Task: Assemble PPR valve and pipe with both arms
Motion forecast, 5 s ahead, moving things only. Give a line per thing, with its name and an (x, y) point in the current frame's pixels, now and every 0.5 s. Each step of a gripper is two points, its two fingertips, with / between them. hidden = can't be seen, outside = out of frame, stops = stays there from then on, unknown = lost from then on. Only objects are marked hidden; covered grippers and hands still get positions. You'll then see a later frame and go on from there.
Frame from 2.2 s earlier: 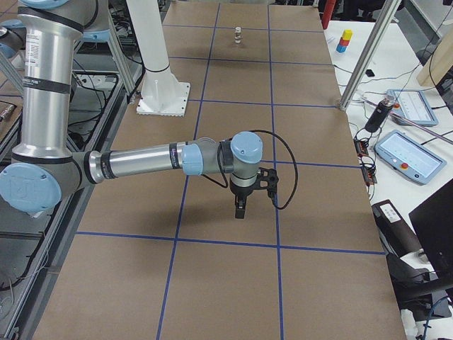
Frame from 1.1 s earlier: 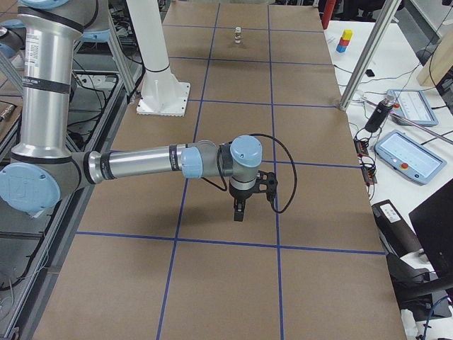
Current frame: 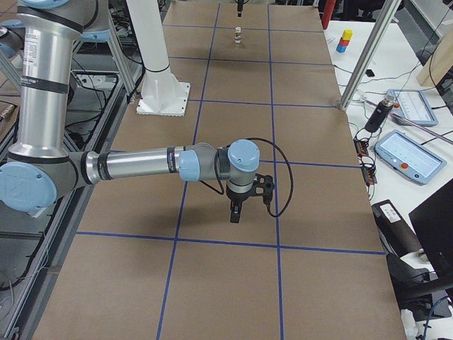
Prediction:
white PPR valve: (238, 35) (238, 35) (238, 35) (238, 35) (238, 35) (238, 35) (238, 35) (238, 35) (239, 47) (239, 66) (242, 81)
robot's left gripper: (239, 13)/(238, 19) (238, 20)/(236, 26) (237, 23)/(235, 29) (237, 26)/(235, 32) (237, 28)/(235, 34) (237, 29)/(235, 34) (237, 30)/(235, 34) (237, 32)/(236, 34) (237, 33)/(236, 35) (237, 54)/(238, 56) (241, 80)/(242, 83)

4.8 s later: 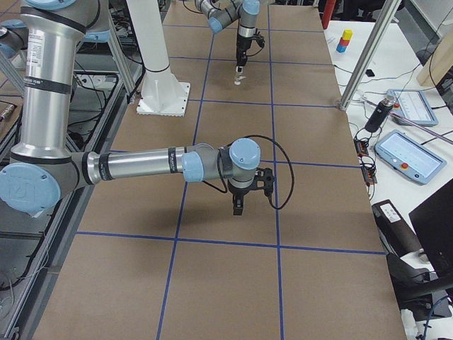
white PPR valve: (239, 76) (245, 87) (248, 92) stops
robot's left gripper: (237, 71)/(238, 74) (245, 85)/(246, 88) (246, 88)/(248, 91) (246, 89)/(247, 93) (246, 90)/(247, 94) (245, 90)/(246, 94) (245, 90)/(246, 95) (243, 81)/(244, 88) (237, 62)/(237, 68) (236, 57)/(237, 63) (236, 57)/(237, 63)
robot's right gripper: (237, 188)/(237, 210) (237, 188)/(237, 210) (237, 188)/(237, 210) (237, 188)/(237, 211) (237, 188)/(237, 211) (237, 188)/(237, 211) (237, 188)/(237, 211) (239, 185)/(239, 207) (240, 166)/(239, 184) (222, 143)/(221, 160) (207, 139)/(206, 154)

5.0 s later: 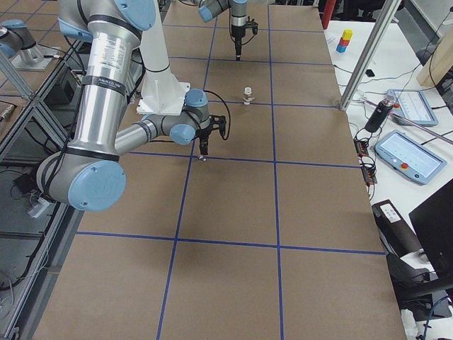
small metal pipe fitting: (202, 158) (202, 158) (202, 158) (202, 158) (207, 153) (213, 145) (219, 138) (227, 123) (236, 104) (245, 86) (248, 82)
robot's left gripper: (236, 57)/(237, 63) (236, 57)/(236, 63) (236, 57)/(236, 62) (236, 57)/(236, 62) (236, 56)/(236, 62) (236, 56)/(236, 62) (235, 54)/(235, 59) (235, 47)/(235, 53) stops
robot's right gripper: (207, 140)/(206, 154) (204, 144)/(203, 157) (202, 147)/(202, 160) (202, 149)/(201, 160) (202, 152)/(202, 158) (205, 152)/(205, 156) (214, 139)/(214, 143) (231, 101)/(231, 105) (240, 83)/(240, 87) (245, 80)/(245, 83) (248, 80)/(247, 83)

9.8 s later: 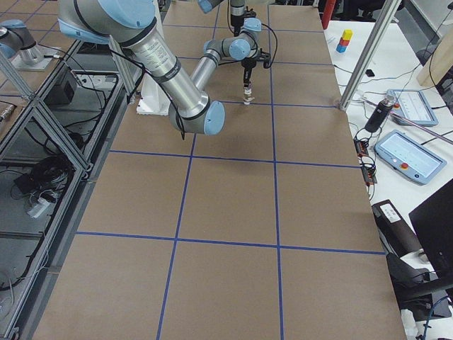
robot's left gripper: (236, 43)/(235, 51) (236, 43)/(235, 51) (236, 43)/(235, 51) (237, 41)/(236, 49) (239, 29)/(237, 37) (248, 7)/(244, 14) outside/(248, 4) outside/(248, 1) stops
robot's right gripper: (246, 84)/(246, 87) (246, 85)/(246, 88) (246, 82)/(245, 89) (245, 77)/(243, 88) (243, 89)/(240, 102) (247, 123)/(248, 138) (244, 161)/(245, 181) (239, 190)/(242, 213) stops

